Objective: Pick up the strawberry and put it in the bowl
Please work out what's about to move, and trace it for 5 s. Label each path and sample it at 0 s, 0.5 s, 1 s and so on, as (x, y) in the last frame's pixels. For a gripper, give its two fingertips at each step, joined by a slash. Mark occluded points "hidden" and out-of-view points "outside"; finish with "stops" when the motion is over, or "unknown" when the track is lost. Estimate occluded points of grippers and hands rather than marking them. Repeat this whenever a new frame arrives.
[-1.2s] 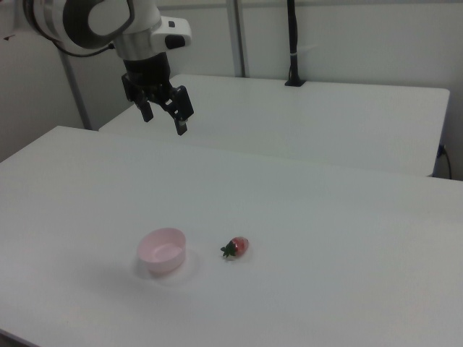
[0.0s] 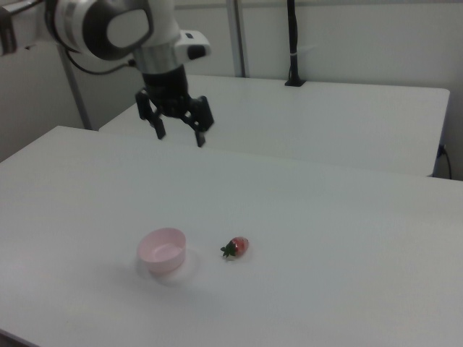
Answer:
red strawberry: (236, 247) (236, 247) (236, 247) (236, 247) (235, 246) (211, 243) (175, 238) (163, 245) (166, 254) stops
gripper: (202, 145)/(165, 139) (246, 202)/(211, 192) (262, 249)/(235, 234) (257, 252)/(233, 234) (250, 257)/(230, 241) (228, 232)/(218, 225) (179, 222)/(167, 217) (170, 249)/(155, 244) (178, 211)/(153, 202) (163, 156)/(139, 147) (167, 147)/(139, 139)

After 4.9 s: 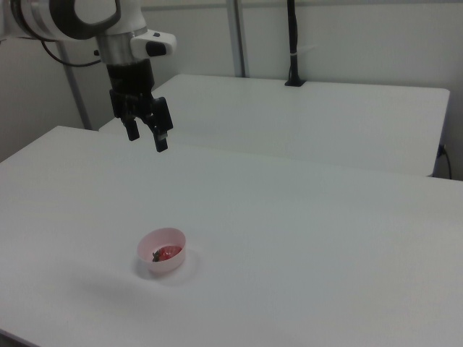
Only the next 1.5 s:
gripper: (162, 150)/(137, 140) (175, 142)/(142, 131) stops

